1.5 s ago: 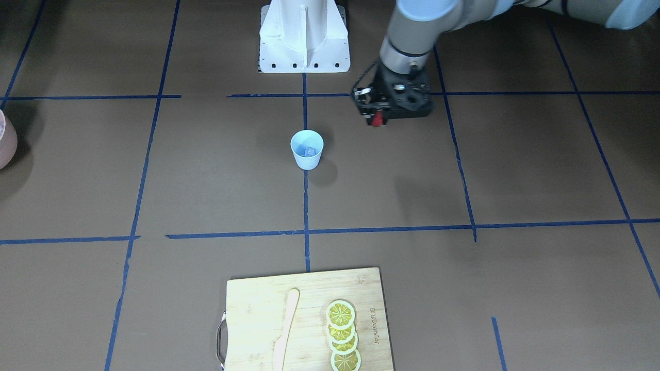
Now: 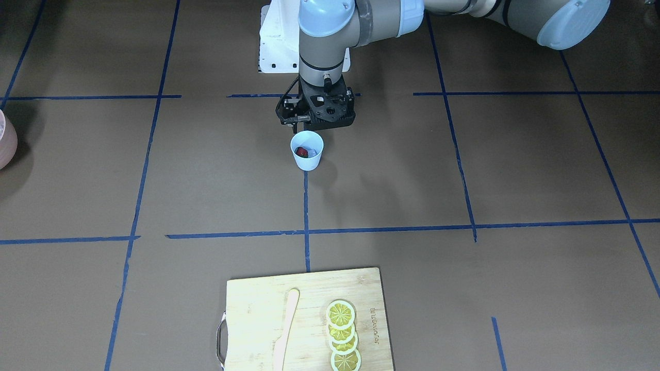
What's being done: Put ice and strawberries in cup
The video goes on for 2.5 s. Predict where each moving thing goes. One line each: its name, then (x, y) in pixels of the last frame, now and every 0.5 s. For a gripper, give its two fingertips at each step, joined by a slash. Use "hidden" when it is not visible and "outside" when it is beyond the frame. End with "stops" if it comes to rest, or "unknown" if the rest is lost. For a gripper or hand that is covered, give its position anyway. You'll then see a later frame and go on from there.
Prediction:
robot's left gripper: (330, 125)/(296, 130) (409, 149)/(370, 148) (557, 169)/(513, 158) outside/(651, 143) outside outside

